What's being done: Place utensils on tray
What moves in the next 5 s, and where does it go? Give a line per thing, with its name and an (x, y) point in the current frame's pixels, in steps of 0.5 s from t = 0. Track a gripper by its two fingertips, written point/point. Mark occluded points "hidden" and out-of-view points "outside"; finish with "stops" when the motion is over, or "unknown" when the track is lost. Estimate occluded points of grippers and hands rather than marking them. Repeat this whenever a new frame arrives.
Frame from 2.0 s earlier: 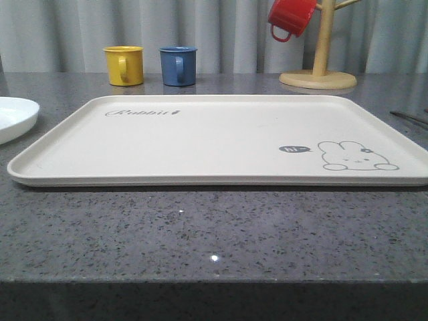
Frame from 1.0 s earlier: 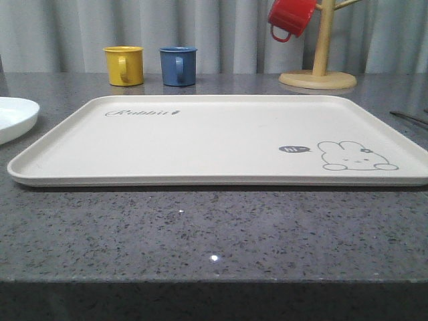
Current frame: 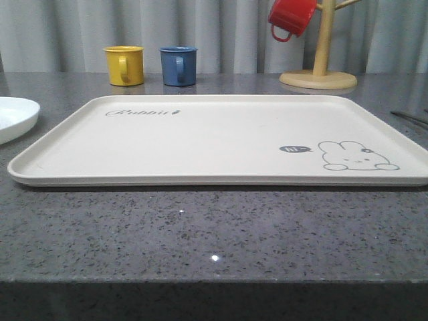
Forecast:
white plate: (15, 118) (15, 118) (15, 118) (15, 118) (15, 118) (15, 118) (15, 118) (11, 111) (70, 89) (158, 98) (155, 122)
robot's left gripper: outside outside outside outside outside outside outside outside (74, 10)/(75, 10) (198, 89)/(198, 90) (201, 128)/(204, 131)

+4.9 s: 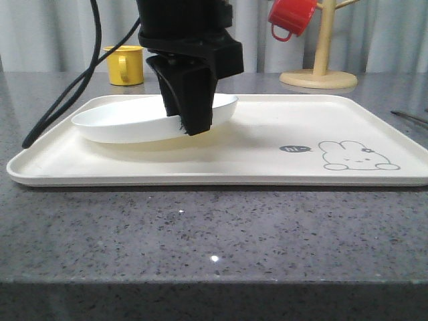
white plate: (154, 119) (157, 128) stops
robot's left gripper: (200, 122)/(201, 122) (202, 112)/(214, 121) (126, 44)/(131, 45) outside outside outside stops

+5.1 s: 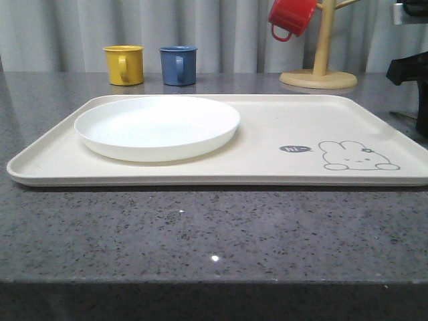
metal fork: (412, 118) (374, 96) (336, 73) (286, 122) (275, 138) stops
metal chopsticks: hidden hidden (426, 111) (426, 111) (426, 111) (426, 111) (426, 111) (426, 111) (426, 111) hidden (405, 71)
robot's right gripper: outside outside (336, 46)/(343, 46) (276, 112)/(282, 112) (269, 123)/(284, 124) (301, 64)/(326, 64) outside outside outside outside outside

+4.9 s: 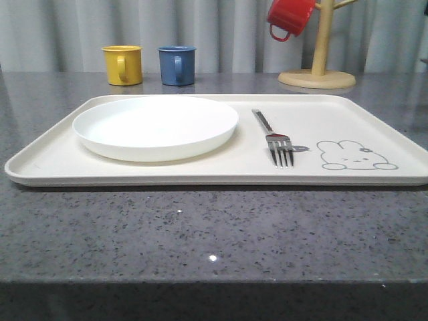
metal chopsticks: (425, 61) (354, 97) (331, 115) (323, 128) (316, 140) stops
metal spoon: hidden hidden hidden hidden hidden hidden hidden hidden hidden (377, 89) (369, 123)
robot's right gripper: outside (354, 79)/(366, 80) (317, 122)/(329, 123) (314, 128)/(330, 129) (396, 81)/outside outside outside outside outside (375, 69)/(382, 69) (357, 116)/(363, 117)

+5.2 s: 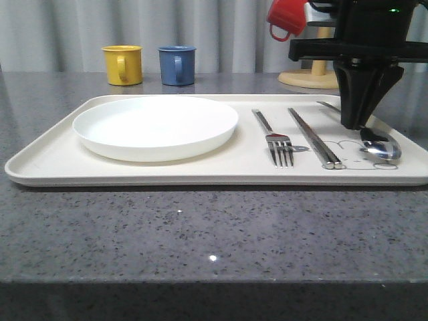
metal spoon: (367, 134) (370, 143) stops
robot's right gripper: (357, 120)/(363, 120) (361, 130)/(367, 130) (345, 102)/(378, 103) outside outside outside outside stops

